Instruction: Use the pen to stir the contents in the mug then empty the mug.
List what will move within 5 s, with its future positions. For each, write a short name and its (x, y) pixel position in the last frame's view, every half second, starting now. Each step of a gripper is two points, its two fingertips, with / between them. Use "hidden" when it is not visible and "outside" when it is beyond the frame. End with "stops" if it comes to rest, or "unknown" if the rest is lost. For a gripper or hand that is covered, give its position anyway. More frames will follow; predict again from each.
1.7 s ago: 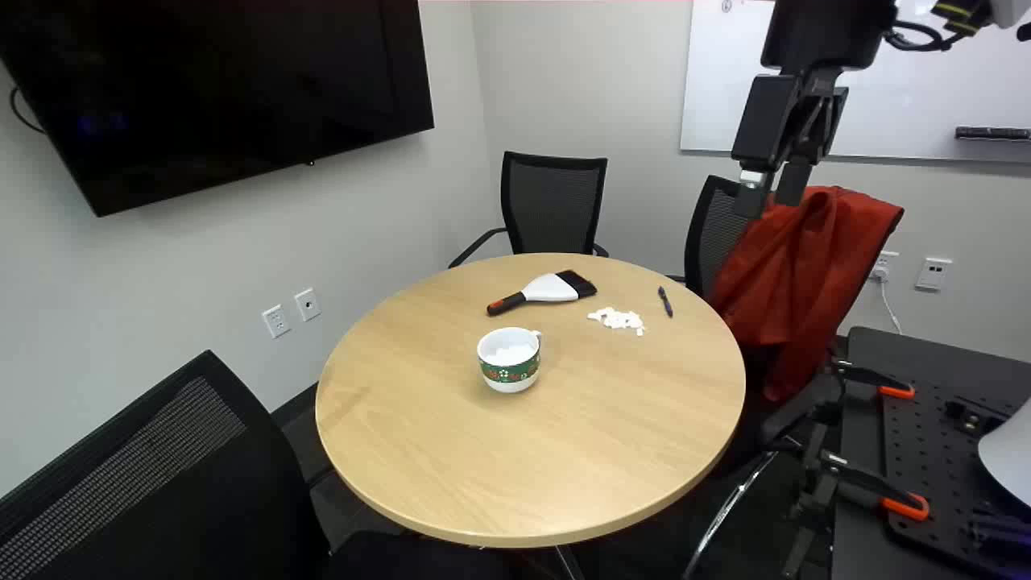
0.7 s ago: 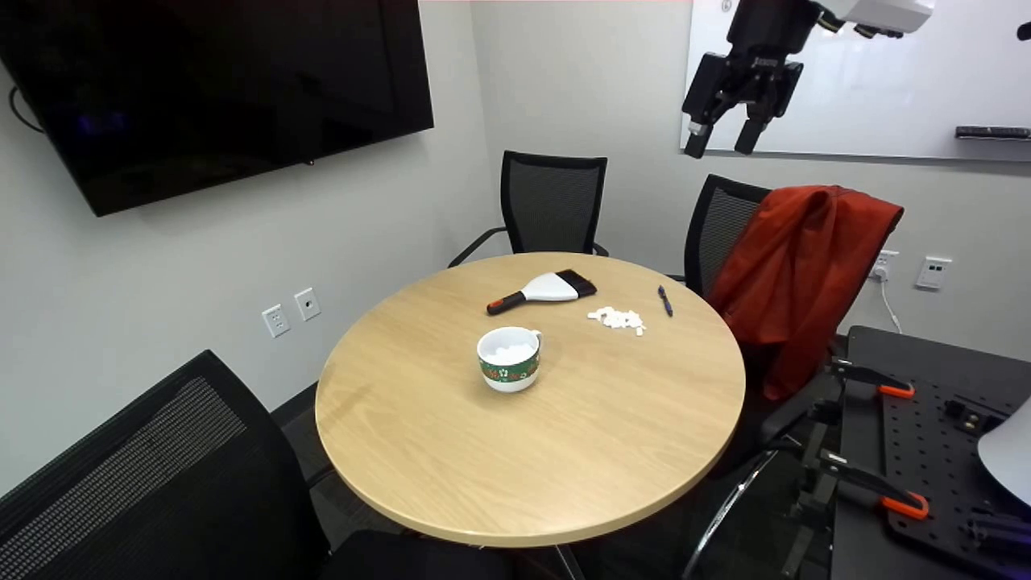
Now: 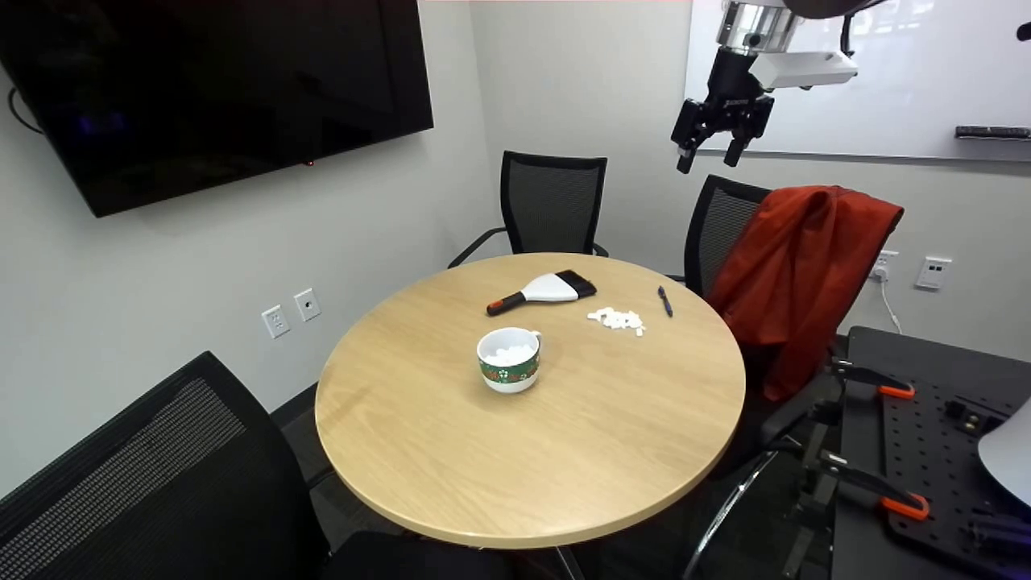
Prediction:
gripper: (725, 164)/(683, 170) (727, 167)/(684, 173) (717, 204)/(676, 208) (698, 229)/(659, 232) (698, 229)/(660, 231) (702, 255)/(664, 255) (690, 270)/(655, 271) (681, 279)/(647, 281) (678, 283)/(644, 285) stops

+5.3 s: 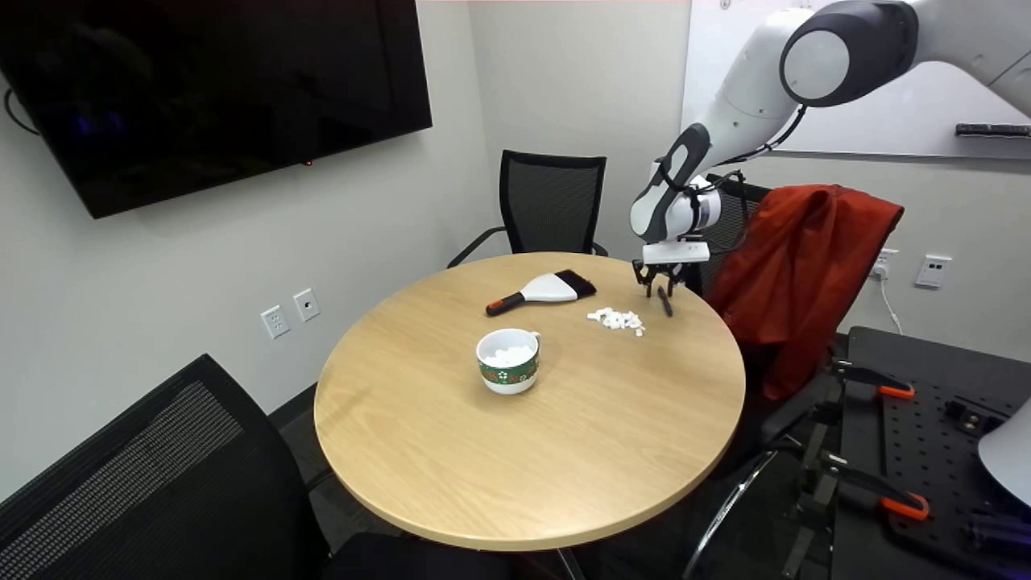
blue pen: (665, 301) (661, 301) (650, 281) (645, 267) (646, 261) (623, 229) (571, 218) (549, 227) (523, 240) (497, 271) (512, 291)
gripper: (670, 293)/(650, 294) (661, 293)/(655, 293) (653, 271)/(646, 272) (641, 256)/(634, 257) (644, 256)/(638, 257) (622, 209)/(616, 210) (559, 188)/(553, 189) (561, 192)/(554, 193) (504, 217)/(497, 219) (492, 247)/(485, 249) (508, 268)/(501, 271)

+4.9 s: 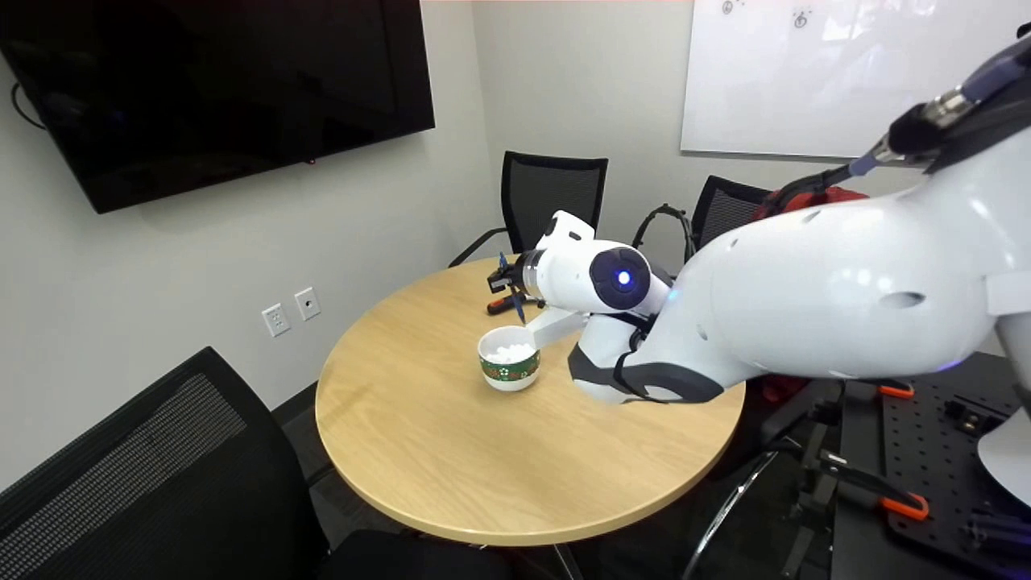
blue pen: (512, 290) (509, 295) (498, 312) (489, 329) (488, 343) (492, 328) (495, 318) (490, 330) (485, 343) (485, 326) (468, 313)
gripper: (508, 267)/(501, 270) (505, 273)/(498, 276) (490, 292)/(483, 295) (483, 307)/(477, 311) (479, 326)/(473, 330) (481, 319)/(475, 323) (498, 290)/(491, 294) (503, 307)/(497, 311) (484, 328)/(478, 333) (476, 308)/(470, 313) (483, 295)/(477, 299)

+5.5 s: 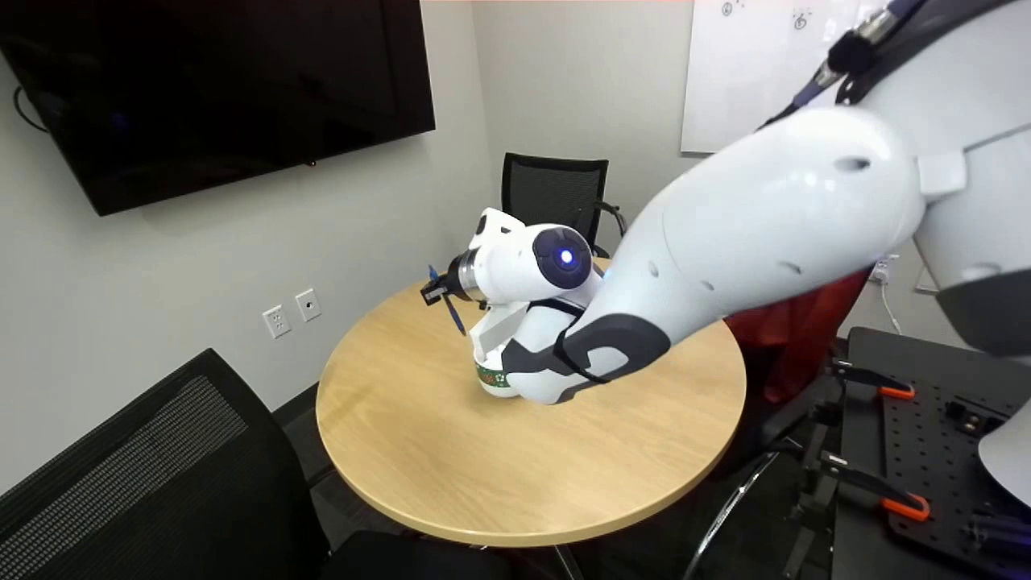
blue pen: (446, 300) (443, 349) (479, 415) (498, 434) (494, 441) stops
gripper: (442, 278)/(435, 281) (420, 322)/(414, 328) (460, 403)/(457, 411) (477, 423)/(474, 431) (466, 442)/(463, 450) (468, 433)/(459, 464) (457, 397)/(443, 443) (472, 326)/(453, 363) (508, 285)/(486, 314) (509, 288)/(490, 315) (524, 278)/(510, 309)

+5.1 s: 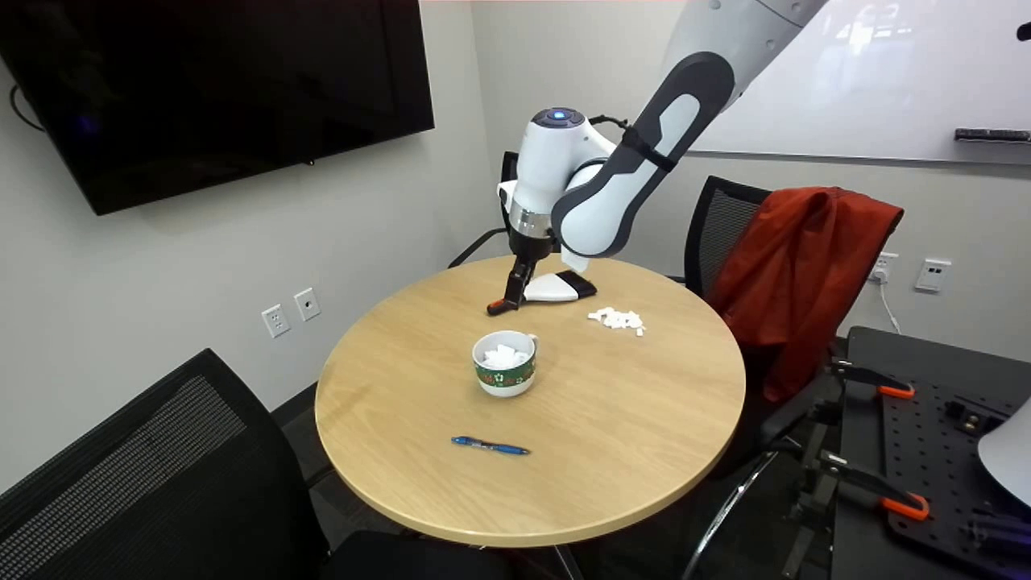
gripper: (526, 275)/(513, 305) (519, 272)/(509, 302) (519, 285)/(515, 312) (511, 296)/(509, 323) (511, 301)/(509, 328) (515, 311)/(513, 338) (513, 314)/(511, 342) (512, 318)/(508, 346) (509, 332)/(506, 350) (502, 345)/(501, 349) (500, 342)/(500, 346)

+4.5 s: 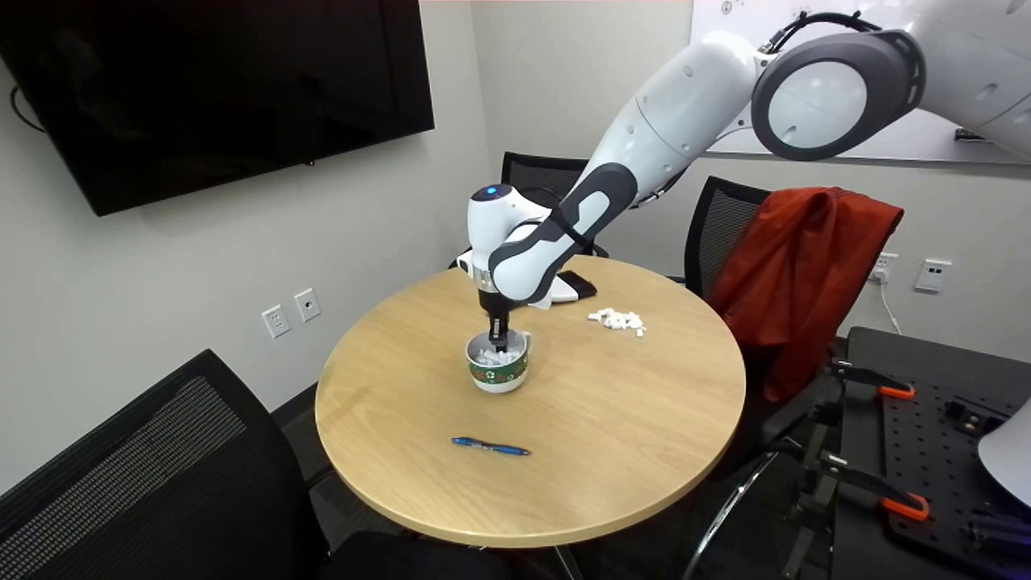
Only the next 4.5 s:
green and white mug: (498, 361) (496, 358) (498, 348) (508, 345) stops
gripper: (501, 345)/(501, 349) (500, 342)/(499, 345) (502, 322)/(501, 326) (514, 319)/(513, 323) (515, 319)/(514, 323) (514, 320)/(513, 324) (513, 321)/(507, 338) (515, 309)/(503, 334) (514, 316)/(507, 333) (511, 326)/(510, 329)

